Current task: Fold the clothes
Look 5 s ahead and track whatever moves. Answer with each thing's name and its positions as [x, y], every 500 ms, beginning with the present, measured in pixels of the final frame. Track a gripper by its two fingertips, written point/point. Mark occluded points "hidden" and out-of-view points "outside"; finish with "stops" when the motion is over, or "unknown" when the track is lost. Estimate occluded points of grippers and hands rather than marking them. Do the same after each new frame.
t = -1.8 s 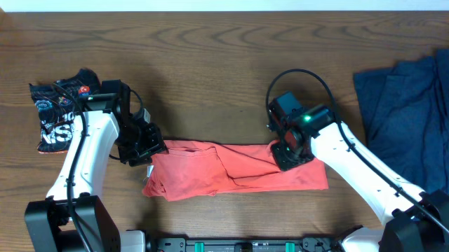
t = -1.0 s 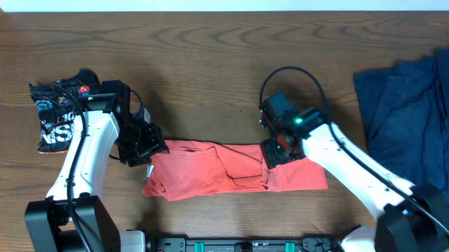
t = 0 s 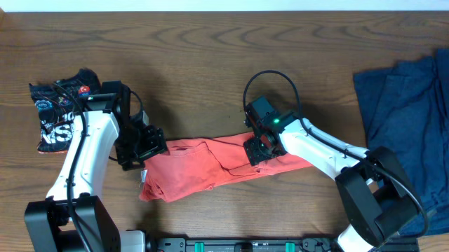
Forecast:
red t-shirt: [220, 165] [220, 165] [220, 165] [219, 162] [215, 159] [224, 157] [234, 156] [237, 153] [236, 151] [236, 152] [238, 144]
robot's left gripper: [146, 165]/[168, 154] [137, 170]/[164, 158] [150, 177]/[168, 170] [152, 177]/[153, 177] [137, 151]/[138, 151] [206, 139]/[207, 139] [243, 138]/[244, 138] [252, 143]/[263, 142] [202, 96]/[215, 94] [195, 128]/[208, 125] [200, 156]/[207, 156]
robot's right gripper: [250, 157]/[270, 150] [256, 141]/[283, 133] [260, 145]/[286, 137] [275, 143]/[303, 137] [302, 135]/[332, 134] [305, 139]/[335, 139] [305, 141]/[336, 140] [305, 142]/[336, 141] [268, 135]/[290, 129] [239, 167]/[256, 158] [263, 163]/[289, 156]

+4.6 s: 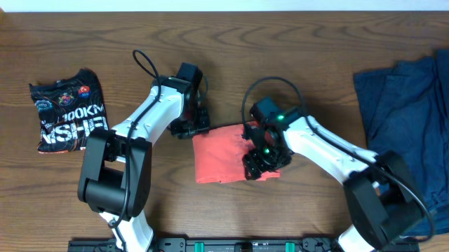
red t-shirt: [236, 152] [239, 142] [242, 132] [244, 126] [246, 128] [199, 106] [119, 67] [97, 86] [74, 105] [66, 109] [65, 109]
robot's left gripper: [193, 136]/[205, 133] [203, 164]/[208, 164] [192, 149]/[200, 148] [209, 89]/[231, 91] [235, 102]/[251, 105] [242, 106]/[243, 106] [116, 55]/[117, 54] [63, 73]/[65, 72] [33, 91]/[50, 76] [27, 95]/[43, 73] [143, 104]/[171, 91]
robot's right gripper: [247, 177]/[267, 169] [263, 152]/[291, 146] [273, 132]/[303, 124] [275, 141]/[305, 138] [281, 150]/[313, 148] [281, 150]/[313, 148] [282, 149]/[314, 148] [285, 148]/[318, 147] [285, 148]/[318, 147] [282, 144]/[316, 143] [261, 120]/[291, 120]

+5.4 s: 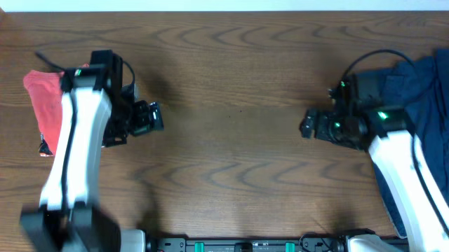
robot's left gripper: [128, 141]/[162, 130] [129, 154]/[169, 157] [123, 162]/[164, 165] [123, 161]/[164, 165] [123, 162]/[164, 165] [123, 162]/[164, 165] [123, 162]/[164, 165] [123, 162]/[164, 165] [115, 167]/[155, 167] [120, 139]/[158, 139] [123, 143]/[160, 142]
robot's right gripper: [301, 127]/[334, 135] [330, 139]/[368, 148] [326, 166]/[362, 175] [327, 169]/[363, 178] [338, 146]/[381, 144] [327, 138]/[366, 135] [324, 141]/[362, 139] stops

